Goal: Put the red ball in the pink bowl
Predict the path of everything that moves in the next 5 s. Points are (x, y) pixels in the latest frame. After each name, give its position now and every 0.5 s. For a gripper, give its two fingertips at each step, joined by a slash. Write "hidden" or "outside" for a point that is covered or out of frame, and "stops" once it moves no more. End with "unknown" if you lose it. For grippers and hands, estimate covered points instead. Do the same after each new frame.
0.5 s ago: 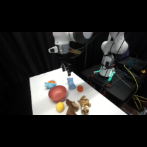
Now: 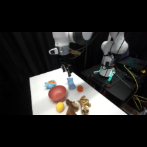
gripper: (65, 72)/(70, 76) (67, 72)/(71, 77) (71, 74)/(75, 78) (75, 76)/(79, 81) (76, 79)/(80, 83) (76, 82)/(79, 86) (79, 83)/(82, 88) (81, 85)/(84, 89) (79, 86)/(82, 90) (80, 89)/(81, 91) (80, 90)/(80, 90)

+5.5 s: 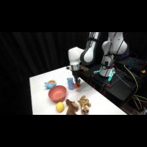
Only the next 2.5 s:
red spiky ball: (77, 86) (71, 79) (66, 81) (62, 84) (61, 85) (57, 90)
gripper: (78, 86)/(78, 86) (72, 79)/(72, 80) (67, 81)/(67, 81) (62, 84)/(63, 85) (61, 85)/(62, 85) (60, 82)/(62, 85)

